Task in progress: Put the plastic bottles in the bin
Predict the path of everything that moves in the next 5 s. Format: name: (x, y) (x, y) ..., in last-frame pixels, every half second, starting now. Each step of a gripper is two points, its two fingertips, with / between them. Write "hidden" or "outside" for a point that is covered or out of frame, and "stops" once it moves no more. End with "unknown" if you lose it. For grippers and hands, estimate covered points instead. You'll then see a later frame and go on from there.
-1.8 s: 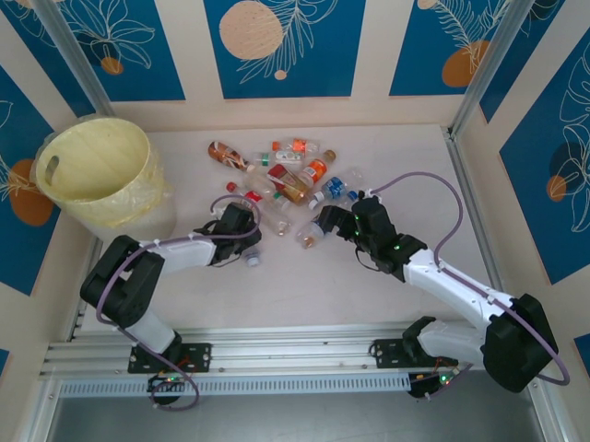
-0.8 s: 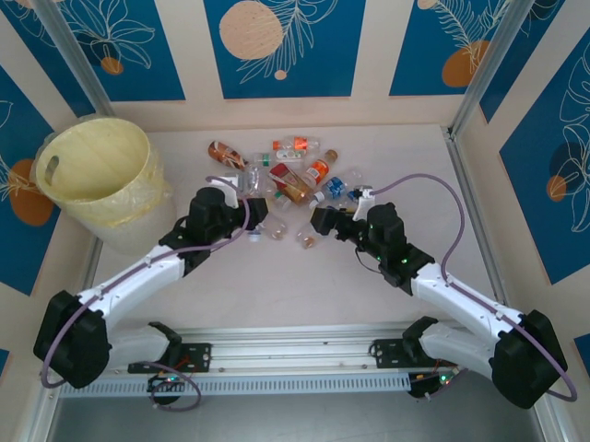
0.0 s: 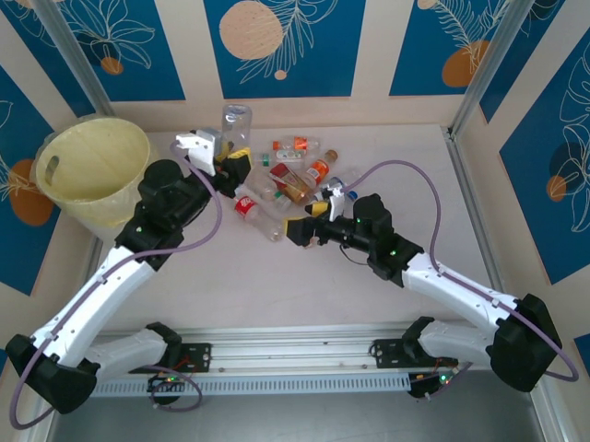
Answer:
clear bottle with white cap: (235, 146) (183, 115) (98, 119) hidden hidden hidden hidden hidden hidden hidden hidden
robot's left gripper: (233, 143)/(246, 149) (180, 114)/(198, 117) (97, 122)/(115, 116) (79, 161)/(91, 149) (71, 191)/(87, 166) (77, 190)/(95, 160) (94, 175)/(116, 142) (132, 154)/(157, 133) (203, 161)/(228, 153) (208, 166)/(233, 161) (213, 169)/(238, 164)
robot's right gripper: (285, 220)/(306, 208) (283, 221)/(304, 207) (281, 222)/(302, 208) (280, 223)/(302, 209) (277, 223)/(299, 208) (278, 219)/(301, 205) (311, 206)/(340, 208) (320, 219)/(345, 235) (301, 222)/(326, 241) (300, 227)/(325, 243) (308, 232)/(326, 242)

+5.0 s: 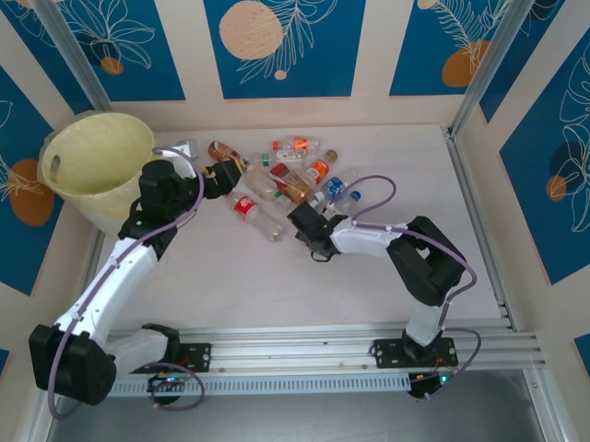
Pepsi bottle with blue cap: (327, 221) (332, 204) (313, 191) (295, 192) (287, 194) (284, 193) (267, 181) (219, 147) (174, 125) (139, 122) (105, 120)
robot's left gripper: (213, 169)/(238, 164) (237, 173)/(260, 170) (270, 184)/(290, 185) (290, 188)/(310, 186) (298, 184)/(309, 183) (294, 182)/(305, 182) (273, 169)/(284, 171) (225, 128)/(241, 131) (157, 101)/(176, 99) (101, 109)/(117, 100) (85, 120)/(96, 107)
robot's right gripper: (308, 232)/(326, 242) (314, 224)/(333, 229) (303, 214)/(319, 211) (282, 227)/(295, 220) (279, 230)/(296, 220) (293, 225)/(316, 210) (318, 217)/(346, 212) (322, 212)/(350, 210) (328, 211)/(356, 211) (332, 210)/(359, 212) (333, 211)/(361, 213)

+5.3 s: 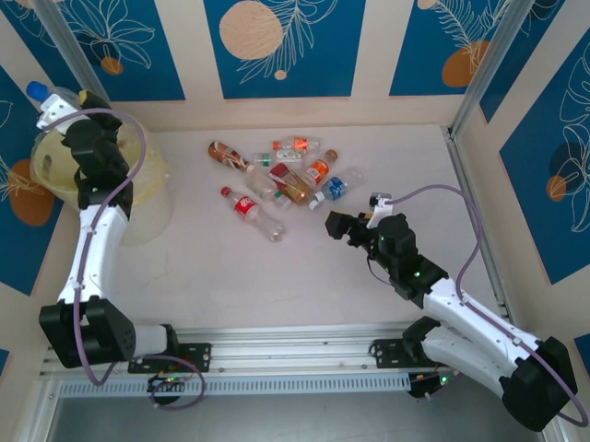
Pepsi bottle with blue cap: (84, 119) (100, 127) (119, 140) (131, 146) (135, 147) stops
bin with yellow liner: (104, 177) (106, 177) (113, 175) stops
robot's left gripper: (70, 109)/(82, 96) (101, 125)/(112, 114) (102, 125)/(115, 112) (94, 133)/(117, 105) (123, 121)/(154, 98) (207, 135)/(242, 126) (236, 191)/(267, 179) (233, 219)/(260, 204) (241, 219)/(258, 209) (247, 212)/(262, 206) (247, 208)/(263, 204)
robot's right gripper: (332, 212)/(360, 214) (325, 212)/(353, 214) (321, 212)/(348, 214) (321, 212)/(348, 214) (320, 212)/(348, 214) (322, 214)/(350, 214) (330, 217)/(358, 218) stops

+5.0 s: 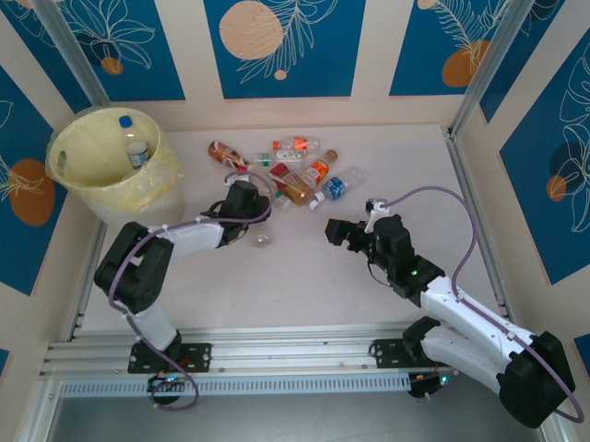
Pepsi bottle with blue cap: (136, 147) (136, 147) (136, 147) (136, 147) (136, 147) (136, 147) (133, 149) (129, 154) (126, 156) (122, 161) (110, 165)
cola bottle with red cap: (253, 209) (255, 192) (244, 166) (214, 135) (180, 108) (145, 103) (128, 120) (134, 138) (136, 144) (136, 148) (132, 159)
robot's left gripper: (247, 207)/(263, 203) (255, 186)/(271, 186) (238, 158)/(253, 159) (211, 127)/(227, 129) (175, 90)/(196, 97) (133, 89)/(158, 97) (113, 112)/(136, 117) (109, 114)/(147, 117) (105, 119)/(136, 110) (122, 132)/(135, 128) (101, 143)/(122, 132)
robot's right gripper: (331, 220)/(359, 222) (329, 221)/(356, 222) (323, 221)/(349, 218) (316, 224)/(339, 218) (309, 222)/(333, 214) (307, 219)/(331, 210) (305, 221)/(329, 211) (304, 223)/(328, 213) (303, 224)/(327, 214) (301, 224)/(325, 214) (299, 221)/(324, 211)

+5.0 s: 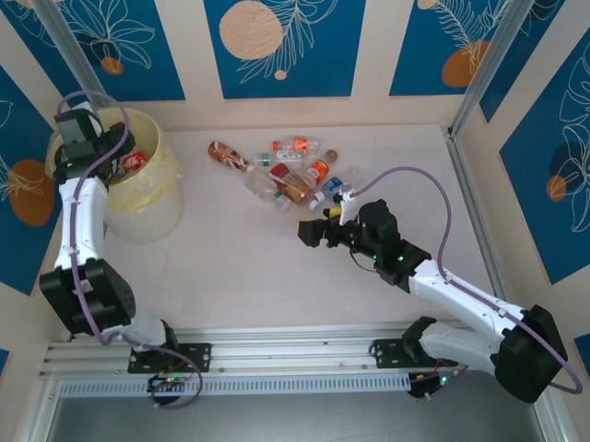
blue-label bottle with white cap: (337, 187) (337, 187) (337, 187) (337, 187) (338, 190) (339, 200) (339, 209) (325, 216) (321, 215) (319, 212) (306, 200)
robot's left gripper: (101, 144)/(123, 133) (143, 122)/(175, 112) (207, 152)/(228, 147) (213, 163)/(236, 170) (210, 164)/(235, 171) (224, 169)/(247, 178) (264, 191)/(284, 205) (308, 212)/(324, 233) (317, 211)/(330, 226) (322, 211)/(331, 221) (308, 204)/(319, 213)
robot's right gripper: (299, 221)/(324, 211) (316, 214)/(345, 212) (347, 198)/(375, 212) (341, 170)/(362, 192) (345, 169)/(362, 191) (351, 179)/(363, 193) (342, 189)/(355, 197) (326, 192)/(339, 197) (319, 193)/(331, 198) (320, 190)/(340, 200) (335, 182)/(360, 192)

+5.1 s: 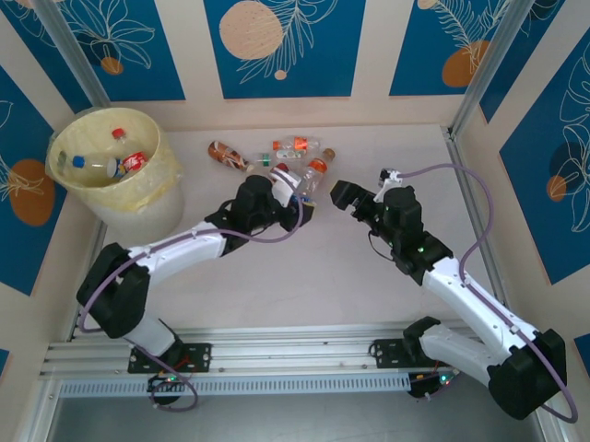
blue-label bottle with white cap: (302, 197) (252, 167) (197, 136) (154, 114) (126, 124) (125, 140) (128, 150) hidden hidden (136, 160) (136, 160)
robot's left gripper: (300, 196)/(312, 205) (269, 174)/(284, 182) (233, 148)/(251, 156) (140, 111)/(162, 111) (118, 126)/(137, 122) (128, 132)/(149, 126) (125, 131)/(159, 121) (116, 140)/(149, 125) (158, 134)/(196, 125) (227, 150)/(262, 151) (236, 176)/(267, 170)
robot's right gripper: (337, 184)/(362, 194) (331, 190)/(356, 194) (325, 192)/(349, 193) (323, 192)/(347, 193) (318, 193)/(341, 191) (318, 194)/(342, 193) (319, 193)/(342, 193) (320, 194)/(344, 193) (323, 194)/(348, 195) (347, 197)/(373, 209) (349, 201)/(375, 216)

